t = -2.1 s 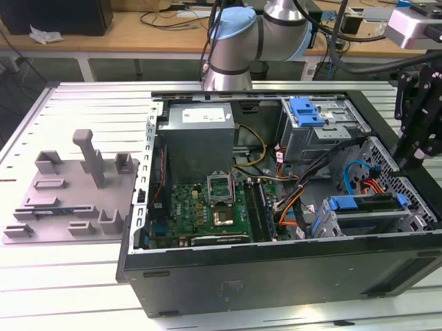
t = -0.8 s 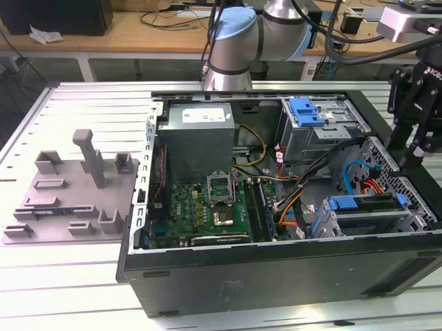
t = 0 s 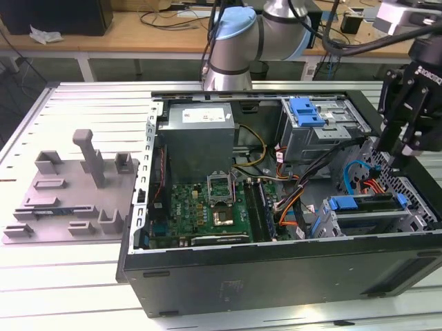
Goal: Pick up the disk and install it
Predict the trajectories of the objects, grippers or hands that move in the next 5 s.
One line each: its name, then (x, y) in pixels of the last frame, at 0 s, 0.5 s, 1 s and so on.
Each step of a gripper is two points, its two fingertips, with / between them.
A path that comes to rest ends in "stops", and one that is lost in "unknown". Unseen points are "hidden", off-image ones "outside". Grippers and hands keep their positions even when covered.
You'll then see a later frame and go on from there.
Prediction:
gripper: (381, 153)/(394, 168) (376, 150)/(388, 164) (374, 153)/(387, 167) (373, 155)/(385, 169) (375, 162)/(380, 167) (374, 163)/(379, 168) (377, 168)/(382, 173) (375, 165)/(385, 175) stops

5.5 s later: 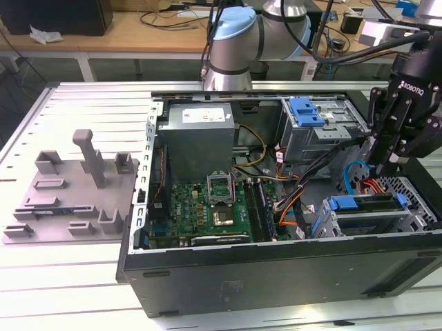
gripper: (371, 165)/(381, 175) (371, 165)/(381, 176) (370, 165)/(380, 176) (371, 166)/(381, 176) (371, 166)/(381, 176) (372, 168)/(379, 175) (372, 169)/(379, 176) (373, 171)/(379, 178) stops

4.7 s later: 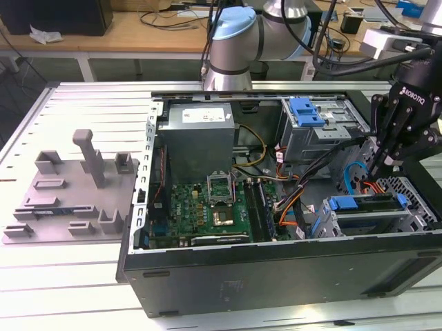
gripper: (374, 173)/(376, 176) (373, 174)/(376, 177) (375, 177)/(377, 179) (375, 178)/(377, 181) (376, 182)/(378, 185) (376, 182)/(378, 185) stops

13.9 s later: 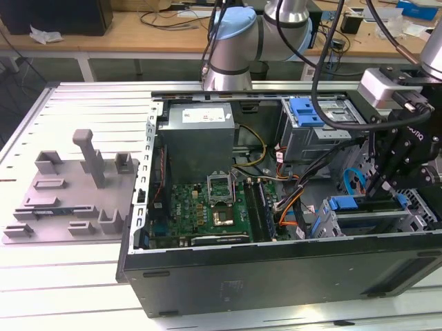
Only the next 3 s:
gripper: (372, 191)/(374, 194) (371, 192)/(373, 195) (371, 193)/(373, 196) (371, 193)/(373, 196) (371, 188)/(376, 195) (375, 182)/(381, 190) (382, 174)/(387, 181)

